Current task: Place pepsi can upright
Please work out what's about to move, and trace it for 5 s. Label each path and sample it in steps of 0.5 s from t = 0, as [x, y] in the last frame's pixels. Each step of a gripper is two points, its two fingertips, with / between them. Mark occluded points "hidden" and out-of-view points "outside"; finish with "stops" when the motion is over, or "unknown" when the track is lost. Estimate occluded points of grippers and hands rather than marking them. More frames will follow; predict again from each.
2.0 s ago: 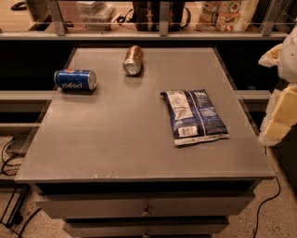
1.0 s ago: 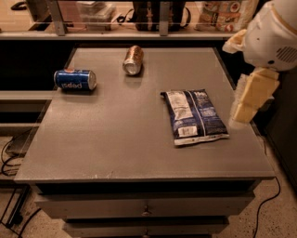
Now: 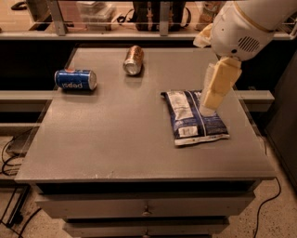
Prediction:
robot gripper: [206, 113]/[195, 43] [179, 106]/[164, 41] [153, 100]/[136, 41] [134, 96]/[116, 40] [123, 92]/[108, 39] [113, 89]/[99, 39] [104, 86]/[90, 39] [91, 87]/[77, 40] [84, 90]/[71, 44] [75, 96]/[65, 51] [72, 99]/[64, 58]

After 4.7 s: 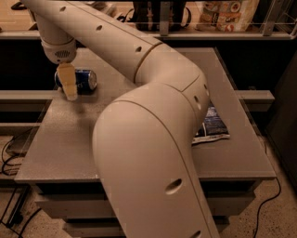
blue Pepsi can: [75, 80] [76, 82] [77, 83] [78, 82] [78, 71] [80, 59] [82, 52] [88, 57] [90, 66] [92, 72] [94, 76]
robot gripper: [72, 98]/[63, 53] [72, 99]/[65, 60] [72, 101]/[66, 66] [72, 98]/[68, 71] [73, 87]/[70, 64] [74, 76]/[70, 50] [73, 69]/[69, 37] [79, 71]/[74, 40] [80, 77]/[78, 46] [81, 82]/[81, 52] [81, 84]/[85, 55]

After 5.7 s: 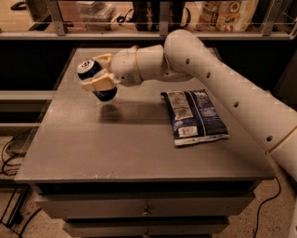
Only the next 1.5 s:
blue Pepsi can: [97, 80] [101, 84] [105, 88] [108, 91]
robot gripper: [83, 86]/[90, 59] [87, 90]/[96, 64] [91, 93]/[102, 69] [94, 96]/[106, 72]

